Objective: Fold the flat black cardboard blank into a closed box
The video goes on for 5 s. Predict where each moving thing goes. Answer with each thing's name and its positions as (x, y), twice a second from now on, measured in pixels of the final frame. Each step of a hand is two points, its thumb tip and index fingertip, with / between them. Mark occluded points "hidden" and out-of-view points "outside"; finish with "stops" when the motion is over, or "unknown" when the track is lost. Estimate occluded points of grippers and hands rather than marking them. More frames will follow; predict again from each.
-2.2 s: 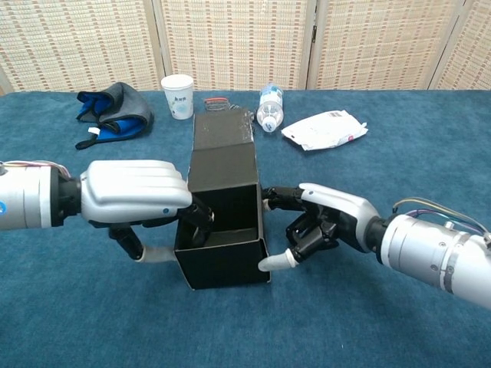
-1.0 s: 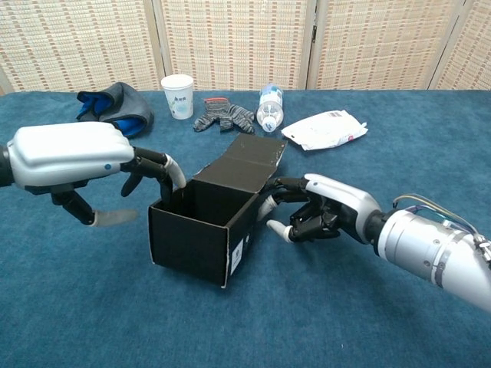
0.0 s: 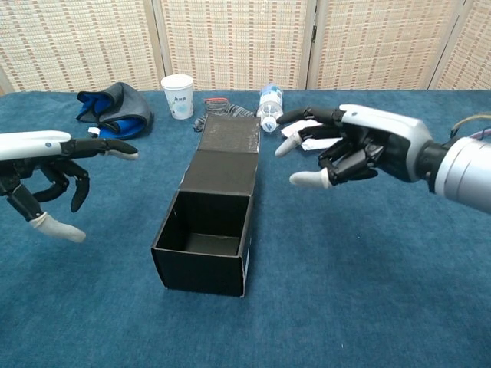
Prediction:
black cardboard box: (212, 209) (212, 208) (212, 208) (216, 206) (219, 204) (197, 166) (207, 161) (207, 146) (201, 131) (196, 161) (196, 189)
left robot hand: (84, 238)/(137, 151) (117, 260)/(160, 174) (149, 278)/(181, 193) (175, 278)/(192, 190) (179, 270)/(191, 193) (162, 228)/(169, 158) (170, 226)/(176, 151) (171, 227)/(178, 153) (170, 228)/(178, 157) (170, 229)/(177, 161) (173, 238)/(181, 170)
right robot hand: (290, 179)/(277, 121) (307, 153)/(295, 96) (324, 132)/(312, 76) (336, 129)/(326, 75) (342, 126)/(335, 75) (321, 136)/(318, 97) (258, 118)/(247, 107) (222, 88)/(209, 83) (221, 82)/(203, 57) (217, 100)/(190, 57) (193, 127)/(172, 82)

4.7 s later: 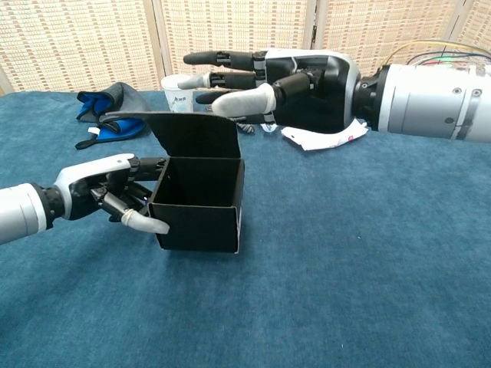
black cardboard box: (194, 179) (195, 192) (191, 202) (185, 208) (180, 211) (178, 215) (179, 216) (180, 217) (184, 217) (187, 211) (187, 205)
left robot hand: (169, 229)/(176, 163) (173, 238)/(181, 171) (169, 239)/(179, 173) (157, 240)/(179, 169) (149, 239)/(176, 164) (143, 241)/(170, 163) (137, 239)/(158, 160) (121, 235)/(141, 155) (111, 235)/(132, 156) (106, 237)/(129, 161) (100, 233)/(123, 158)
right robot hand: (213, 107)/(183, 59) (193, 127)/(173, 81) (194, 139)/(174, 88) (191, 176)/(171, 111) (192, 205)/(168, 133) (191, 222)/(163, 151) (191, 225)/(162, 155) (192, 230)/(161, 164) (196, 235)/(166, 177) (197, 228)/(175, 188) (201, 213)/(182, 171)

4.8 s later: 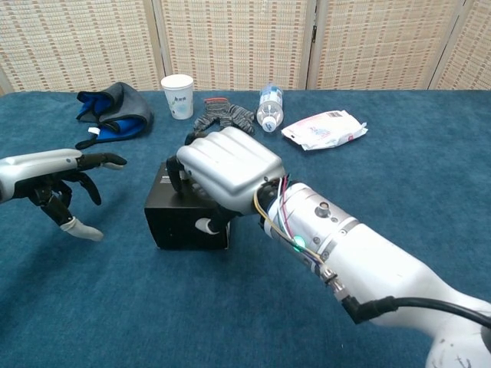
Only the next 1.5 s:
left robot hand: (103, 237)/(127, 163) (94, 225)/(117, 148) (58, 193)/(73, 108) outside
right robot hand: (196, 224)/(179, 192) (212, 192)/(189, 129) (331, 148)/(307, 78) outside

